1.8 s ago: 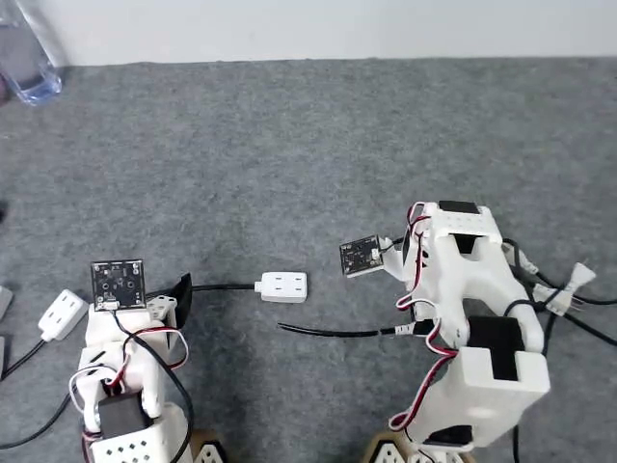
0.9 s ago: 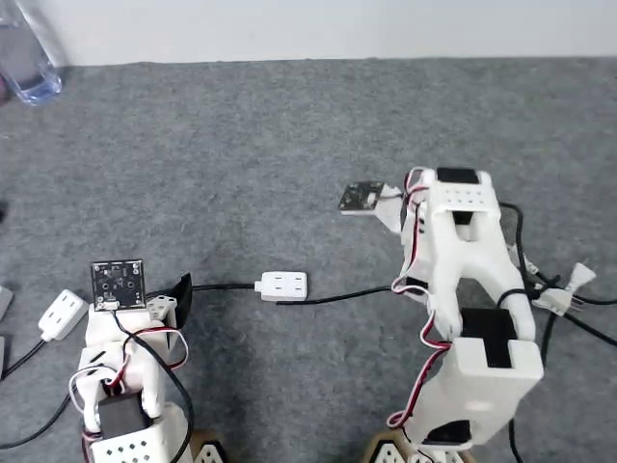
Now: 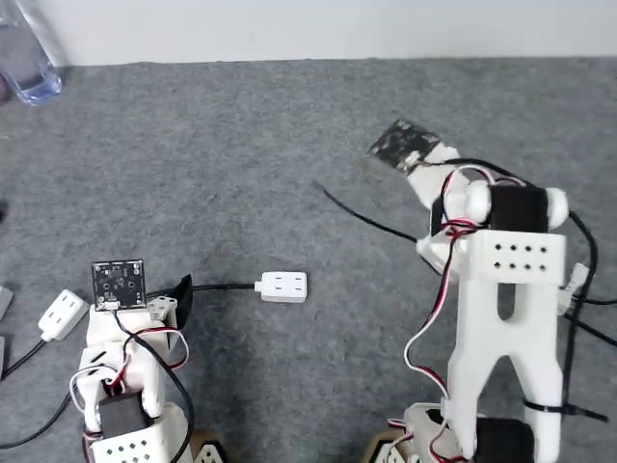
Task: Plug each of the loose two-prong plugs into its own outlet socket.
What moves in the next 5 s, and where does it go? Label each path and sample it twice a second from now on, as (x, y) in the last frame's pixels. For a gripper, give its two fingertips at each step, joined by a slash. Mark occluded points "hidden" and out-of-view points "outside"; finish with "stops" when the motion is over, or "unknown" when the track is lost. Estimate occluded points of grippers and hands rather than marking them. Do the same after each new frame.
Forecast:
white two-prong plug with black cord: (383, 226) (420, 205) (389, 247) (390, 247) (390, 247) (390, 247) (390, 247) (390, 247) (390, 247) (390, 248) (392, 255)
right gripper: (436, 262)/(444, 251) (425, 257)/(440, 257) (382, 297)/(397, 298) (381, 299)/(424, 285) (428, 253)/(474, 209) (439, 258)/(457, 195) (434, 292)/(444, 229) (424, 297)/(430, 238) (412, 287)/(417, 231) (401, 282)/(402, 229) (386, 280)/(376, 230)

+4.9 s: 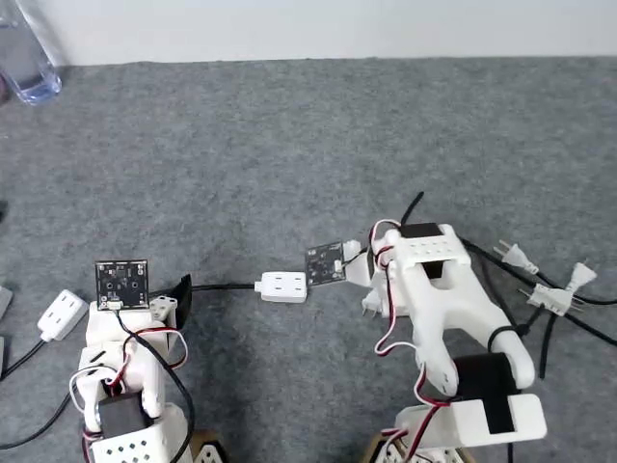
white two-prong plug with black cord: (390, 255) (396, 255) (405, 258) (412, 261) (412, 261) (411, 261) (405, 260) (400, 258) stops
right gripper: (387, 280)/(378, 230) (382, 280)/(369, 233) (378, 284)/(364, 238) (378, 288)/(366, 242) (384, 290)/(372, 245) (388, 292)/(375, 250) (382, 296)/(369, 259) (374, 299)/(362, 268) (374, 299)/(362, 274) (373, 298)/(362, 281) (373, 298)/(362, 284)

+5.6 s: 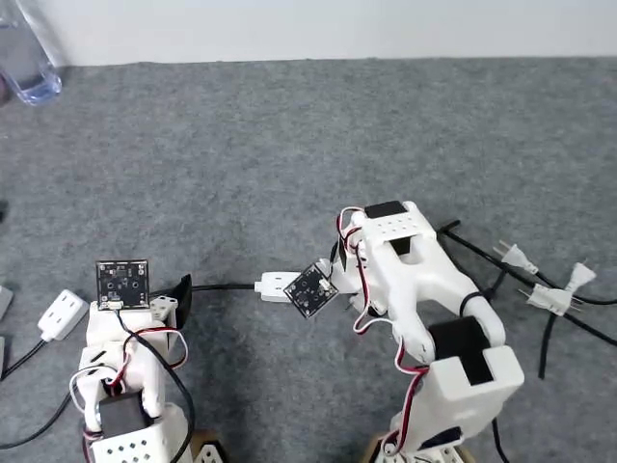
white two-prong plug with black cord: (400, 258) (408, 264) (401, 281) (390, 296) (385, 298) (382, 297) (376, 299) (370, 301) (363, 303) (356, 307) (349, 311)
left gripper: (129, 269)/(190, 275) (129, 269)/(190, 275) (128, 265)/(188, 271) (154, 258)/(215, 269) (206, 255)/(253, 260) (264, 254)/(294, 249) (273, 256)/(303, 253) (281, 259)/(312, 257) (288, 261)/(319, 260) (291, 263)/(322, 262) (292, 264)/(324, 262)
right gripper: (373, 298)/(362, 284) (375, 298)/(366, 285) (361, 292)/(362, 278) (350, 292)/(354, 279) (342, 286)/(349, 272) (335, 278)/(344, 264) (327, 276)/(336, 262) (319, 273)/(329, 261) (311, 272)/(320, 260) (302, 274)/(312, 261) (295, 275)/(304, 263)

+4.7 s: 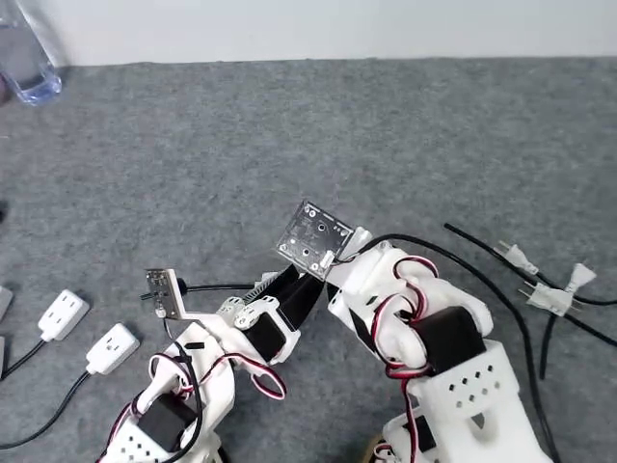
white two-prong plug with black cord: (353, 309) (347, 313) (347, 313) (347, 311) (347, 311) (382, 304) (393, 298) (328, 294) stops
left gripper: (292, 264)/(324, 262) (292, 264)/(324, 262) (293, 265)/(325, 263) (288, 262)/(320, 260) (287, 262)/(319, 260) (290, 263)/(322, 262) (292, 265)/(324, 263) (282, 261)/(312, 258) (224, 240)/(252, 229) (147, 248)/(173, 227) (84, 271)/(108, 244)
right gripper: (299, 274)/(308, 261) (292, 276)/(302, 263) (292, 276)/(302, 263) (291, 273)/(301, 260) (291, 273)/(301, 260) (336, 264)/(344, 251) (372, 257)/(380, 237) (370, 258)/(379, 211) (336, 250)/(350, 202) (293, 261)/(307, 217) (266, 270)/(280, 231)

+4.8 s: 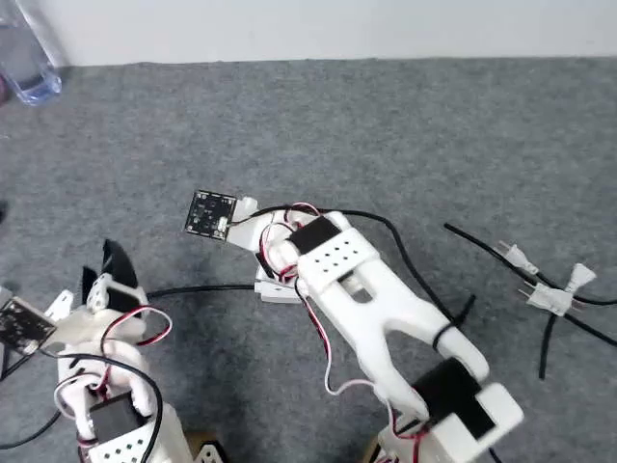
white two-prong plug with black cord: (328, 294) (328, 294) (331, 292) (335, 291) (349, 285) (366, 302) (372, 304) (374, 294) (383, 272) (406, 268) (421, 306)
right gripper: (266, 269)/(280, 227) (267, 270)/(281, 236) (275, 272)/(287, 244) (284, 274)/(293, 252) (302, 270)/(309, 255) (320, 288)/(325, 275) (326, 290)/(332, 277) (328, 279)/(334, 266) (340, 262)/(344, 249) (367, 267)/(368, 252) (376, 310)/(375, 295)

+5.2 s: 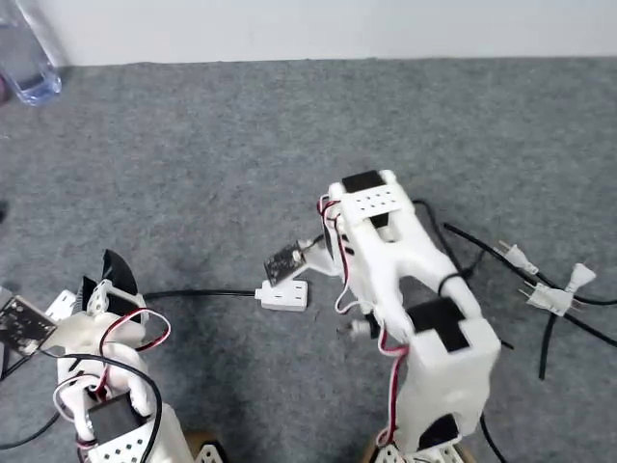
white two-prong plug with black cord: (424, 331) (418, 335) (415, 333) (415, 333) (415, 333) (416, 326) (410, 313) stops
left gripper: (84, 276)/(107, 250) (84, 276)/(107, 250) (84, 276)/(107, 250) (84, 276)/(107, 250) (84, 276)/(107, 250) (93, 277)/(117, 252) (99, 278)/(123, 253) stops
right gripper: (374, 337)/(373, 321) (372, 342)/(371, 327) (370, 337)/(366, 316) (379, 358)/(368, 320) (380, 373)/(367, 328) (371, 352)/(362, 313) (360, 322)/(356, 300) stops

